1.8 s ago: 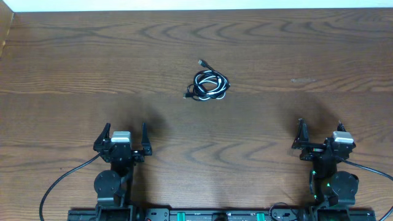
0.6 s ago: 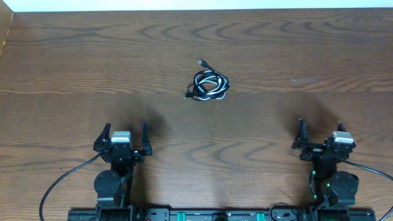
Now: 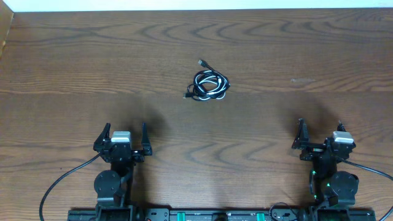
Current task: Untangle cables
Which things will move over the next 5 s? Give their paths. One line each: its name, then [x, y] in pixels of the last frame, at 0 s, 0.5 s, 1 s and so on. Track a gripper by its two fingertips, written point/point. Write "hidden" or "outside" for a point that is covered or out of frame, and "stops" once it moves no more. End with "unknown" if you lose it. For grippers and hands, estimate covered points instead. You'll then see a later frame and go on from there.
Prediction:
robot's left gripper: [111, 125]/[144, 125] [111, 125]/[144, 125] [111, 125]/[144, 125] [111, 125]/[144, 125] [116, 123]/[148, 126] [118, 114]/[151, 120] [117, 99]/[152, 108] [122, 83]/[156, 93] [134, 81]/[163, 89] [137, 82]/[165, 86] [137, 77]/[165, 78]
robot's right gripper: [302, 121]/[337, 124] [302, 121]/[337, 124] [302, 121]/[337, 124] [302, 121]/[337, 124] [291, 121]/[326, 117] [285, 124]/[320, 114] [283, 117]/[318, 102] [280, 96]/[313, 80] [274, 89]/[303, 76] [270, 88]/[297, 79] [271, 86]/[296, 81]

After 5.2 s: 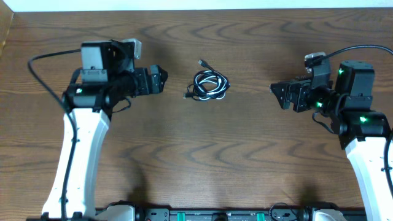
black cable: [209, 83] [209, 83] [209, 83] [209, 83] [209, 83] [209, 84] [211, 84] [215, 82] [212, 67] [211, 75] [211, 76]
white cable: [211, 86] [211, 86] [211, 86] [211, 86] [211, 86] [211, 86] [213, 85] [217, 83] [216, 69] [212, 79] [213, 80]
robot's left gripper: [142, 75]/[167, 74] [172, 69]/[193, 65] [186, 79]/[203, 74] [184, 81]/[198, 78] [176, 78]/[189, 81] [178, 84]/[188, 89] [186, 85]/[196, 90] [198, 83]/[199, 83] [210, 58]/[211, 59] [212, 62]/[213, 62] [219, 64]/[220, 64]
robot's right gripper: [272, 86]/[296, 81] [268, 86]/[290, 83] [267, 87]/[288, 84] [268, 88]/[288, 86] [268, 89]/[290, 87] [268, 90]/[290, 88] [268, 90]/[290, 89] [268, 83]/[290, 82] [241, 72]/[260, 66] [226, 81]/[245, 69] [218, 78]/[236, 64]

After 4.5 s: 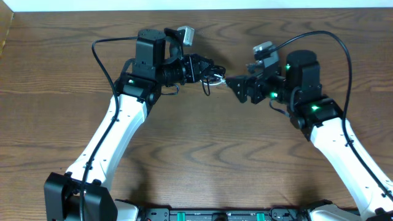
black cable: [211, 75] [211, 76] [212, 78] [207, 77] [204, 79] [202, 79] [202, 84] [199, 110] [191, 104] [184, 102] [183, 102]
white cable: [212, 79] [213, 80] [213, 81] [209, 78] [202, 81] [200, 80] [199, 86] [202, 119] [193, 109] [187, 107] [185, 107]
robot's left gripper: [212, 62]/[213, 62] [219, 64]/[220, 64] [223, 69]/[223, 69] [207, 63]/[207, 63] [204, 58]/[205, 56] [205, 58]/[205, 56] [214, 66]/[214, 65] [204, 61]/[204, 60] [192, 61]/[192, 60] [164, 85]/[165, 84] [160, 72]/[161, 71]
robot's right gripper: [226, 81]/[245, 69] [218, 78]/[236, 64] [234, 61]/[241, 59] [227, 68]/[241, 63] [216, 81]/[233, 68] [208, 89]/[223, 71] [202, 58]/[210, 52] [227, 63]/[227, 63] [239, 79]/[239, 79] [242, 87]/[243, 87] [214, 91]/[215, 91]

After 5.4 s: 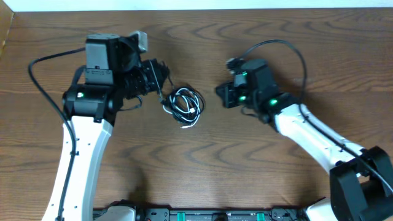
black cable: [184, 102] [186, 105] [203, 106] [204, 106] [204, 106] [204, 106] [196, 99] [182, 88] [169, 77] [225, 100] [236, 91]
white cable: [183, 107] [185, 108] [192, 104] [194, 104] [195, 104] [194, 105] [187, 100] [174, 91] [161, 82] [212, 102] [231, 93]
robot's left gripper: [168, 71]/[169, 71] [210, 81]/[211, 81] [245, 104]/[271, 112] [183, 78]/[211, 82] [175, 86]/[197, 91] [178, 97]/[191, 100] [174, 90]/[175, 91] [144, 61]/[145, 61] [163, 80]/[164, 81] [202, 94]/[204, 94] [216, 85]/[217, 85]
robot's right gripper: [218, 89]/[219, 89] [295, 76]/[298, 77] [316, 79]/[320, 80] [308, 79]/[313, 80] [307, 79]/[314, 81] [306, 79]/[314, 81] [305, 79]/[314, 81] [305, 80]/[314, 82] [304, 83]/[313, 85] [303, 83]/[313, 85] [272, 80]/[281, 79]

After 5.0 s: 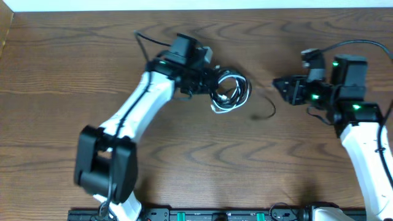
black cable: [236, 91] [237, 90] [237, 82] [235, 79] [231, 84] [226, 88] [217, 98] [211, 106] stops
white cable: [231, 93] [234, 92] [233, 83] [234, 80] [237, 87] [241, 94] [224, 104] [210, 111] stops
robot's left gripper: [216, 85]/[217, 85] [222, 85]/[223, 85] [222, 83]/[223, 83] [212, 67]/[213, 67] [172, 47]/[173, 47] [128, 54]/[129, 53] [147, 74]/[150, 73] [153, 72]/[168, 70] [178, 81]/[193, 81] [197, 96]/[211, 97] [194, 107]/[206, 109]
robot's right gripper: [272, 80]/[281, 79] [245, 81]/[253, 80] [251, 85]/[251, 85] [274, 90]/[274, 90] [306, 94]/[306, 94] [330, 104]/[330, 104] [294, 93]/[305, 96] [289, 89]/[303, 92] [281, 88]/[296, 90] stops

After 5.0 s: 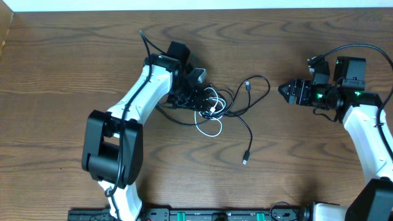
black cable: [211, 106] [210, 106] [210, 104] [205, 98] [200, 96] [196, 97] [192, 97] [189, 97] [188, 97] [189, 97] [199, 91]
white cable: [210, 111] [210, 110] [208, 107] [202, 96] [198, 84] [196, 74] [193, 63] [191, 60] [190, 60] [191, 60] [199, 56]
robot's left gripper: [194, 107]/[206, 109] [198, 107]/[204, 109] [199, 104]/[200, 104] [197, 81]/[198, 81] [199, 53]/[200, 54] [189, 24]/[190, 24] outside outside outside outside [152, 4]/[153, 4]
robot's right gripper: [279, 88]/[297, 90] [280, 88]/[298, 91] [280, 88]/[298, 91] [266, 83]/[280, 82] [226, 82]/[240, 78] [218, 85]/[233, 81] [217, 88]/[232, 85] [215, 84]/[231, 81] [209, 91]/[222, 82] [198, 98]/[207, 83] [224, 72]/[224, 72]

